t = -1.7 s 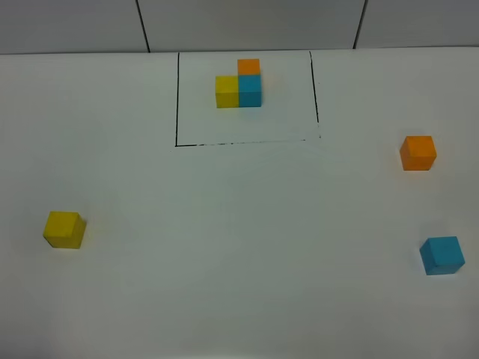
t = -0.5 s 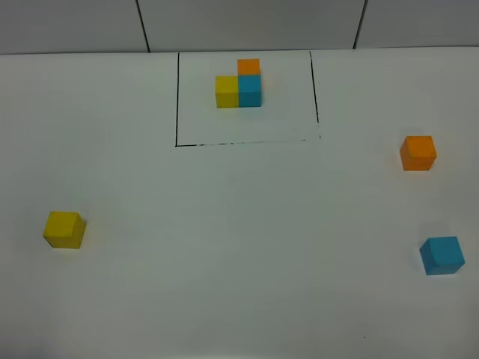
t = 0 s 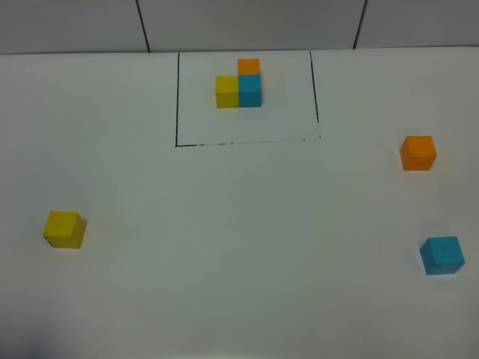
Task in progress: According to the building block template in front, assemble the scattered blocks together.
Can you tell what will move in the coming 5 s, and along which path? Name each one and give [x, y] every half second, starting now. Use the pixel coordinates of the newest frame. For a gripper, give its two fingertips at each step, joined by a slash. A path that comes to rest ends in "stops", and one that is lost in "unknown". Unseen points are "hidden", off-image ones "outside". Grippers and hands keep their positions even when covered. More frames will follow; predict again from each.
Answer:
yellow cube: [65, 230] [65, 230] [65, 230] [65, 230] [65, 230] [65, 230] [65, 230] [80, 219] [97, 207] [178, 189] [219, 187]
left gripper: outside [2, 213]/[0, 213] [44, 219]/[0, 219] [73, 221]/[1, 221] [83, 229]/[13, 228] [97, 241]/[32, 241] [82, 241]/[44, 240] [91, 232]/[62, 223] [105, 221]/[82, 203] [178, 207]/[176, 185] [219, 209]/[218, 182]

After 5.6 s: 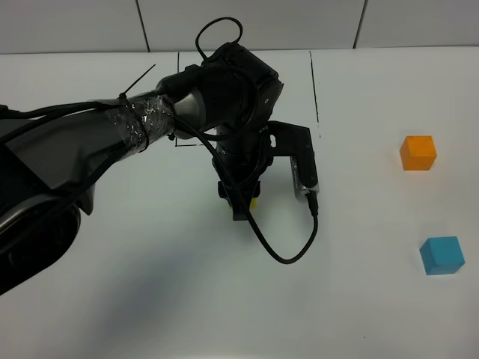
yellow cube: [242, 191] [245, 205] stops
left gripper: [241, 217]/[242, 186] [244, 229]/[245, 198] [243, 230]/[245, 199] [244, 230]/[245, 191] [245, 230]/[245, 183] [250, 202]/[243, 161] [195, 142]/[178, 117] [90, 122]/[54, 108] outside outside outside

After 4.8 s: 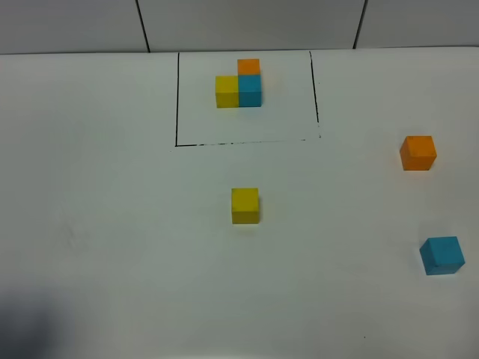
right gripper: outside outside outside outside outside outside outside outside outside [414, 258]/[478, 258] [405, 265]/[476, 265]

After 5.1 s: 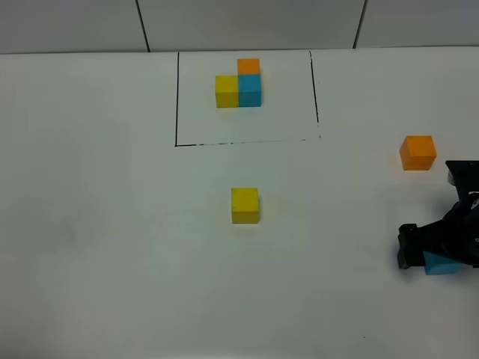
blue cube: [442, 256] [442, 256] [442, 256] [442, 255] [423, 247] [366, 226] [309, 204] [286, 204] [277, 209] stops
right gripper: [403, 267]/[475, 266] [407, 265]/[478, 262] [410, 268]/[477, 265] [417, 271]/[472, 267] [412, 266]/[441, 256] [365, 248]/[377, 229] [317, 230]/[313, 202] [297, 232]/[288, 200] [287, 237]/[279, 204] stops

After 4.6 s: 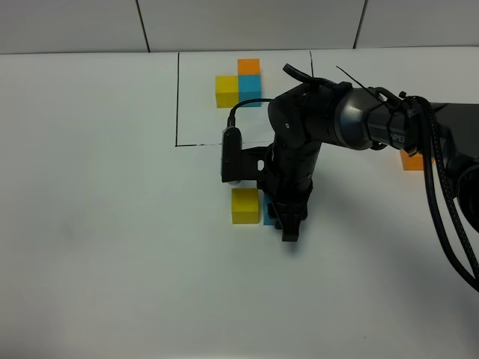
right gripper: [288, 236]/[280, 203] [287, 236]/[279, 203] [283, 237]/[275, 204] [282, 238]/[273, 205] [282, 238]/[273, 205] [284, 238]/[273, 205] [280, 237]/[271, 194] [295, 201]/[287, 169] [347, 133]/[411, 109] [379, 134]/[445, 125] [397, 142]/[460, 141]

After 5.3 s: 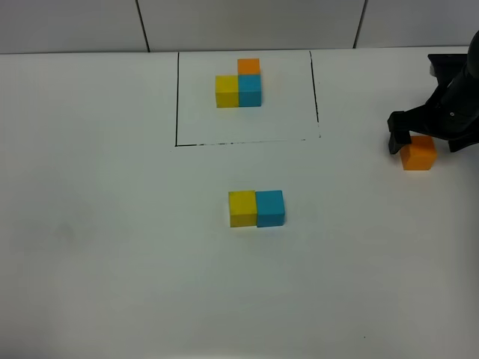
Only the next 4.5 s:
orange cube: [418, 153] [414, 154] [335, 147] [293, 160] [276, 171] [271, 176] [270, 177] [269, 179] [268, 181] [268, 183]
right gripper: [393, 153]/[452, 151] [395, 156]/[430, 151] [316, 149]/[352, 143] [276, 161]/[310, 156] [259, 173]/[292, 167] [254, 182]/[287, 176] [252, 184]/[285, 178] [251, 185]/[284, 180] [251, 187]/[284, 182] [251, 188]/[284, 184]

